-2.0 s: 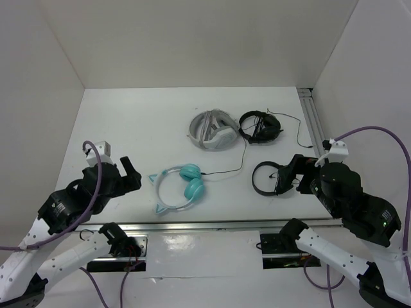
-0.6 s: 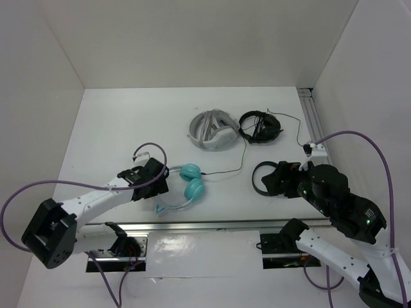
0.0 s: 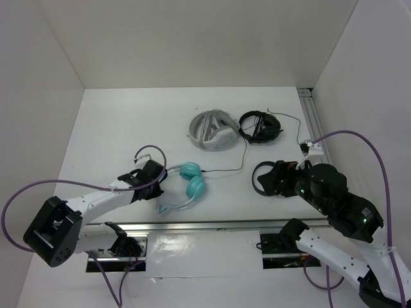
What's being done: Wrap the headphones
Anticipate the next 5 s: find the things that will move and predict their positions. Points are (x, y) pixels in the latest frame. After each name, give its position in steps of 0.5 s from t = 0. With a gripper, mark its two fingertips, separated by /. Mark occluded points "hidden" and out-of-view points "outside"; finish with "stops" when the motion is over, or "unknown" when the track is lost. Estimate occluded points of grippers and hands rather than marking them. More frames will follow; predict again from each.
teal cat-ear headphones: (180, 187) (182, 188) (155, 156) (137, 143) (133, 144) (132, 147) (140, 155) (167, 172) (196, 204) (196, 209) (188, 207)
robot's left gripper: (156, 193)/(157, 192) (155, 191)/(155, 191) (118, 153)/(118, 153) (102, 144)/(102, 144) (98, 144)/(98, 144) (98, 146)/(98, 146) (102, 150)/(102, 150) (141, 162)/(141, 162) (180, 184)/(180, 184) (181, 185)/(181, 185) (172, 182)/(172, 182)
robot's right gripper: (259, 177)/(280, 174) (246, 177)/(264, 172) (220, 166)/(236, 154) (204, 158)/(221, 144) (204, 148)/(221, 135) (219, 132)/(219, 132) (217, 137)/(217, 137) (222, 138)/(222, 138) (217, 140)/(217, 140) (206, 153)/(206, 153) (202, 159)/(202, 159)

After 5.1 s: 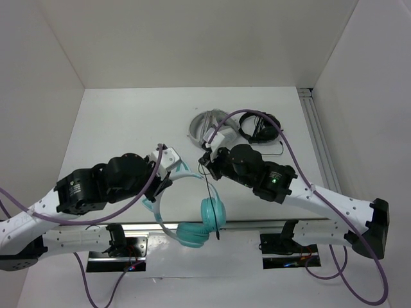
teal cat-ear headphones: (187, 207) (186, 205) (179, 177) (163, 141) (161, 141) (168, 164) (178, 182) (197, 183) (185, 196) (179, 190) (169, 184)
robot's left gripper: (172, 182)/(172, 182) (173, 179)/(173, 179) (155, 158)/(155, 158) (129, 136)/(129, 136) (122, 141)/(122, 141) (134, 150)/(134, 150) (159, 174)/(159, 174) (173, 176)/(173, 176) (162, 182)/(162, 182) (156, 173)/(156, 173) (142, 170)/(142, 170)
robot's right gripper: (200, 160)/(200, 160) (187, 167)/(192, 159) (185, 163)/(188, 160) (183, 197)/(183, 197) (175, 230)/(175, 230) (170, 215)/(170, 215) (199, 166)/(199, 166) (214, 150)/(215, 149) (201, 143)/(202, 141) (184, 156)/(189, 150) (169, 166)/(174, 160)

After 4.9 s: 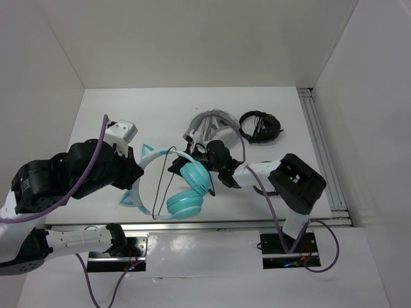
teal cat-ear headphones: (169, 184) (169, 185) (170, 183) (172, 183) (172, 181) (171, 177) (162, 155) (166, 159) (183, 192) (198, 214) (197, 213)
robot's left gripper: (142, 170)/(142, 170) (143, 172)/(143, 172) (143, 169)/(143, 169) (145, 169)/(145, 169) (145, 169)/(145, 169) (144, 165)/(144, 165) (129, 151)/(129, 151) (137, 154)/(137, 154) (159, 177)/(159, 177) (178, 194)/(178, 194) (177, 195)/(177, 195)
robot's right gripper: (168, 169)/(172, 163) (186, 158)/(194, 151) (182, 190)/(189, 180) (180, 191)/(186, 181) (176, 186)/(183, 178) (175, 190)/(175, 190) (173, 208)/(173, 208) (176, 225)/(176, 225) (193, 206)/(193, 206) (208, 189)/(208, 189) (207, 185)/(208, 184)

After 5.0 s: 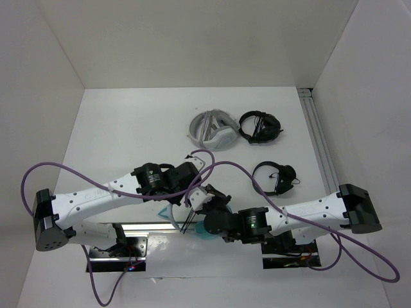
teal cat-ear headphones: (197, 213) (194, 215) (192, 216) (191, 210) (190, 210) (189, 208) (192, 200) (201, 192) (210, 185) (219, 180) (222, 180)
robot's left gripper: (177, 195)/(177, 195) (172, 198)/(172, 198) (172, 199)/(172, 199) (173, 190)/(173, 190) (170, 190)/(170, 190) (171, 187)/(171, 187) (164, 178)/(164, 178) (172, 178)/(172, 178) (186, 175)/(186, 175) (197, 177)/(201, 177) (182, 171)/(203, 171)
robot's right gripper: (207, 185)/(208, 184) (205, 185)/(206, 184) (202, 185)/(203, 184) (211, 178)/(213, 176) (212, 178)/(220, 172) (216, 174)/(231, 165) (223, 171)/(246, 162) (224, 161)/(250, 155) (237, 156)/(263, 152) (235, 160)/(261, 155) (228, 160)/(254, 152)

